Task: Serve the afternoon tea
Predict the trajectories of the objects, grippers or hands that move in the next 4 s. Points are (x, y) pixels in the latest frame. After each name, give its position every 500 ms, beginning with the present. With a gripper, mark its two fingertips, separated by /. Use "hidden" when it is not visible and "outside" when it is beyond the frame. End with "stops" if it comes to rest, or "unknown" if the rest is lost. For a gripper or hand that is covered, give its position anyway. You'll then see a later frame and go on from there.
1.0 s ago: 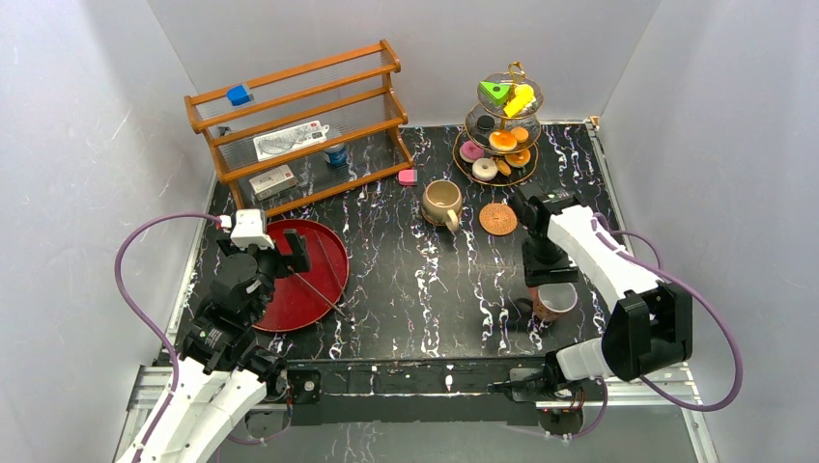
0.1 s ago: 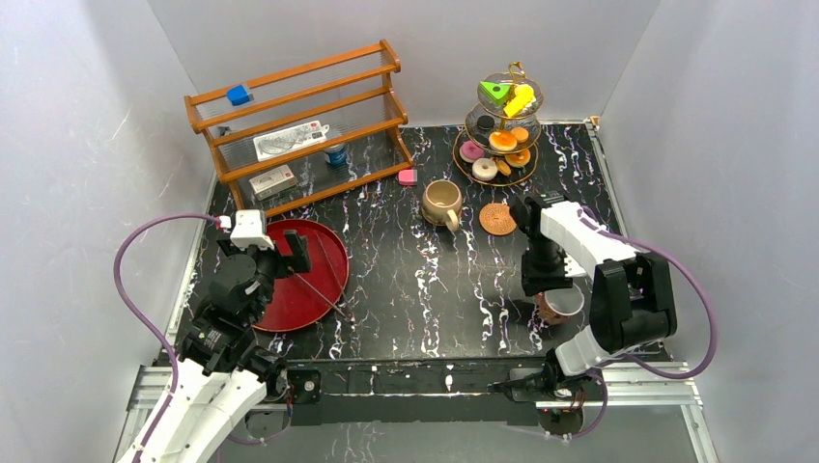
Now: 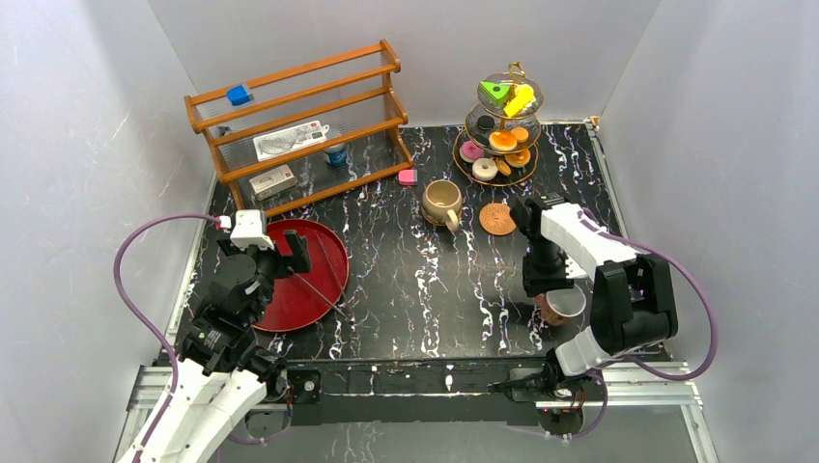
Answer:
pink cup with white interior: (562, 304) hidden hidden hidden hidden (503, 201) stops
robot's left gripper: (264, 236)/(304, 235) (263, 236)/(303, 235) (262, 236)/(303, 235) (262, 236)/(303, 235) (260, 237)/(301, 235) (261, 237)/(301, 235) (261, 237)/(301, 235) (265, 232)/(306, 229) (267, 208)/(309, 202)
robot's right gripper: (534, 285)/(533, 297) (541, 274)/(543, 279) (536, 257)/(541, 261) (519, 235)/(524, 237) (500, 237)/(505, 238) (498, 232)/(503, 233) (494, 228)/(510, 230) (490, 204)/(528, 209) (496, 188)/(535, 191)

